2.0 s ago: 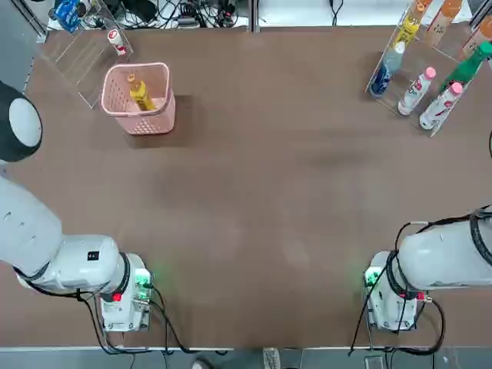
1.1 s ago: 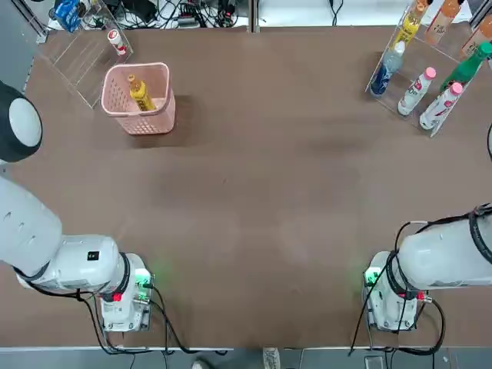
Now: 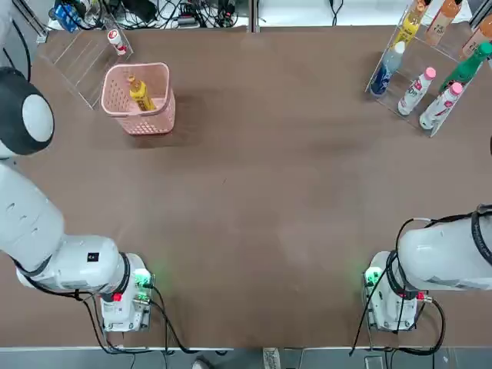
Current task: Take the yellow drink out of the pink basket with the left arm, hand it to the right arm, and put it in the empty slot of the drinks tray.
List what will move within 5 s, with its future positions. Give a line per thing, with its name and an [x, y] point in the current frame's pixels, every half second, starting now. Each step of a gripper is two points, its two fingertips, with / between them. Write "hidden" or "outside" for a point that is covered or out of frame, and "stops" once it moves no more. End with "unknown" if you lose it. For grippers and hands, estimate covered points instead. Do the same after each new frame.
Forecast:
left gripper: [77, 25]/[98, 18] [97, 35]/[119, 28] [103, 49]/[127, 42] [109, 57]/[132, 50] [111, 59]/[134, 52] [115, 61]/[138, 54] [120, 72]/[141, 65] [124, 79]/[145, 72] [126, 82]/[144, 76] [128, 83]/[143, 78] [130, 83]/[141, 79]

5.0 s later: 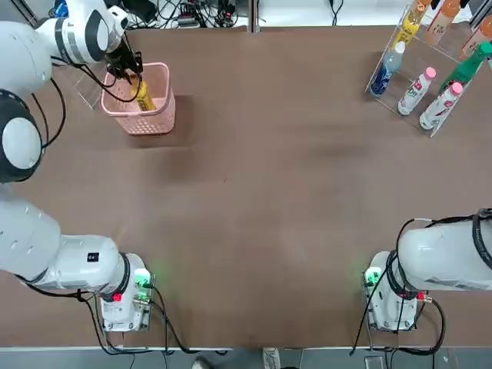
yellow drink bottle: [142, 95] [144, 95] [142, 91] [132, 74] [128, 56] [143, 45] [177, 51] [207, 62] [231, 69] [245, 79] [257, 88]
left gripper: [130, 83]/[141, 79] [131, 83]/[140, 80] [128, 77]/[137, 74] [114, 50]/[125, 46] [107, 28]/[119, 24] [121, 13]/[133, 10] [160, 19]/[171, 16] [194, 32]/[206, 30] [222, 43]/[234, 42] [238, 56]/[250, 56] [252, 68]/[262, 68]

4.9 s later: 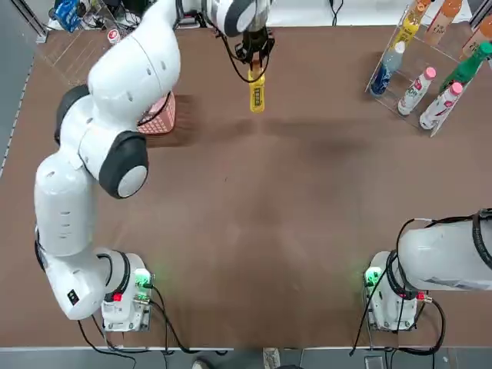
yellow drink bottle: [257, 88] [260, 91] [261, 95] stops
left gripper: [251, 67]/[261, 67] [254, 72]/[264, 72] [256, 77]/[266, 77] [255, 80]/[268, 79] [249, 75]/[272, 72] outside outside outside outside outside outside
right gripper: outside outside outside [428, 7]/[459, 6] [427, 8]/[458, 6] [395, 11]/[424, 8] [347, 17]/[374, 14] [303, 27]/[327, 24] [267, 53]/[291, 51] [250, 74]/[271, 73] [253, 77]/[270, 77]

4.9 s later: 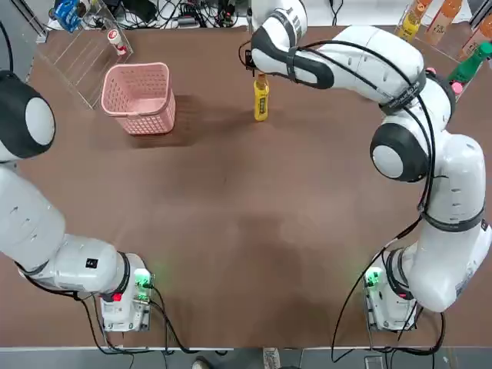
yellow drink bottle: [261, 98] [261, 98] [261, 98] [263, 97] [277, 77] [318, 57] [365, 39] [401, 27] [422, 27] [438, 23] [448, 22]
right gripper: [253, 77]/[271, 77] [255, 79]/[268, 79] [256, 80]/[267, 80] [257, 79]/[268, 79] [274, 56]/[284, 56] outside outside outside outside outside outside

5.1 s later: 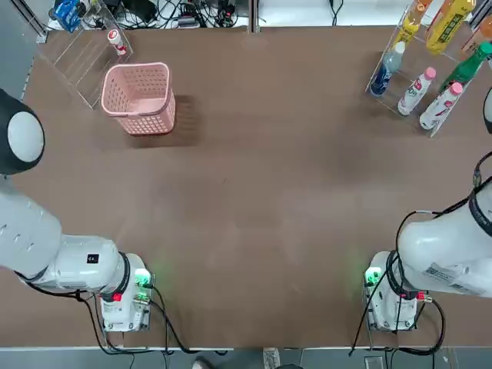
yellow drink bottle: [450, 22] [447, 25] [443, 30] [439, 35] [435, 42] [433, 46] [431, 49] [429, 52] stops
right gripper: outside outside [456, 2]/[467, 6] [453, 7]/[464, 12] [448, 15]/[459, 19] [446, 18]/[457, 23] [443, 22]/[454, 26] [440, 24]/[453, 29] [439, 20]/[457, 27] outside outside

